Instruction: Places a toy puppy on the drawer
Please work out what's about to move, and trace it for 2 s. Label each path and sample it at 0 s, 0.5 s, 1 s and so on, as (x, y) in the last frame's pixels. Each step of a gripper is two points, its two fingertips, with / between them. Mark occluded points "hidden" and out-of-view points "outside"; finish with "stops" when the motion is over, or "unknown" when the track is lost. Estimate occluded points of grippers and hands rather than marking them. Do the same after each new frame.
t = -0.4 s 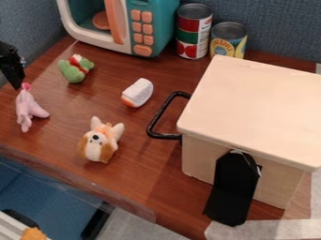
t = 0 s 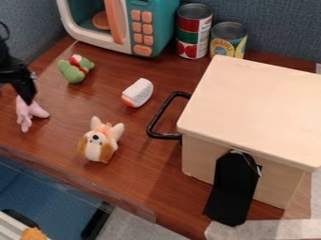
plush toy puppy: (100, 141) (100, 141) (101, 141) (100, 135) (117, 90)
black robot gripper: (0, 98)/(29, 105) (35, 125)/(69, 132) (71, 156)/(106, 166) (78, 153)/(100, 159) (103, 114)/(116, 118)

